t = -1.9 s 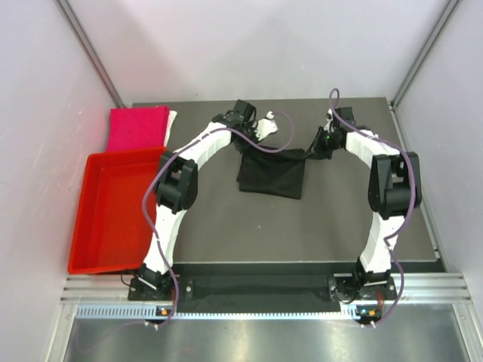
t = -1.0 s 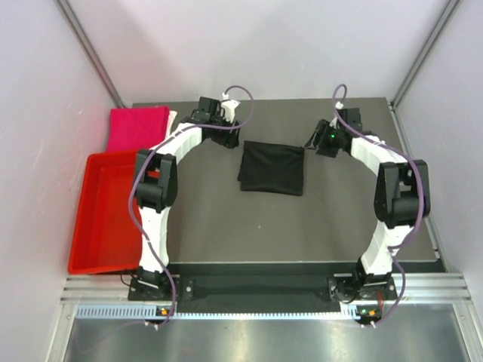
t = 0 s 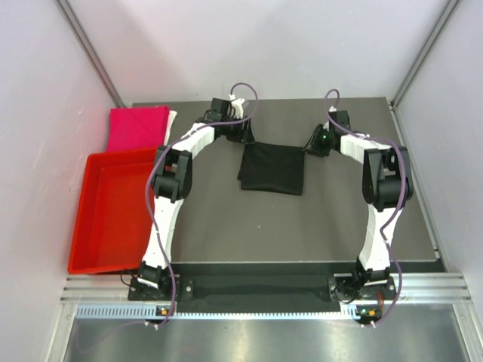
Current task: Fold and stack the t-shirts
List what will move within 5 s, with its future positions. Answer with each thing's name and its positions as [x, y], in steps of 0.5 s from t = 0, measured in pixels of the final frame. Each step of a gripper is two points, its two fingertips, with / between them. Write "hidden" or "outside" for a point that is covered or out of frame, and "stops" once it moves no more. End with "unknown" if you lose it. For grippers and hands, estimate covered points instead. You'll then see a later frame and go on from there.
black t-shirt: [272, 168] [272, 168] [272, 168] [273, 168] [236, 148] [206, 134] [188, 128] [172, 121] [159, 116] [149, 112] [143, 111]
robot's left gripper: [246, 141]/[255, 143] [242, 146]/[253, 146] [241, 151]/[253, 151] [256, 153]/[256, 153] [224, 131]/[224, 131] [190, 118]/[190, 118] [177, 110]/[177, 110] [161, 99]/[161, 99] [144, 95]/[144, 95] [124, 93]/[124, 93] [119, 101]/[119, 101]
robot's right gripper: [303, 150]/[308, 152] [307, 149]/[313, 152] [309, 154]/[315, 158] [310, 153]/[316, 156] [315, 156]/[321, 160] [319, 158]/[325, 161] [323, 160]/[329, 163] [326, 160]/[332, 163] stops

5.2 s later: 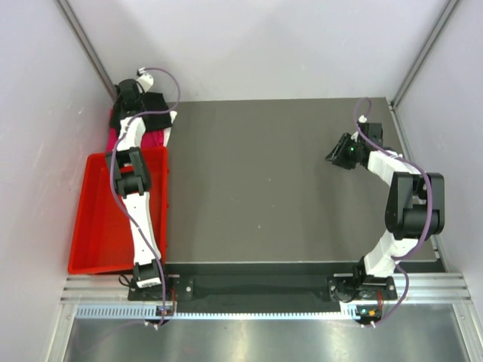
robot's left gripper: [118, 98]/[118, 98] [113, 97]/[125, 103] [165, 108]/[176, 117] [166, 126]/[168, 127] [166, 128]/[166, 128] [153, 125]/[153, 125] [160, 140]/[160, 140] [166, 139]/[172, 146] [178, 135]/[194, 151] [170, 197]/[189, 212] [161, 204]/[183, 217]
robot's right gripper: [327, 159]/[333, 162] [326, 159]/[333, 163] [326, 161]/[332, 164] [324, 162]/[330, 166] [325, 163]/[330, 167] [324, 167]/[330, 170] [325, 167]/[331, 170] [326, 166]/[332, 170] [330, 165]/[339, 170] [336, 184]/[351, 191] [340, 192]/[357, 198]

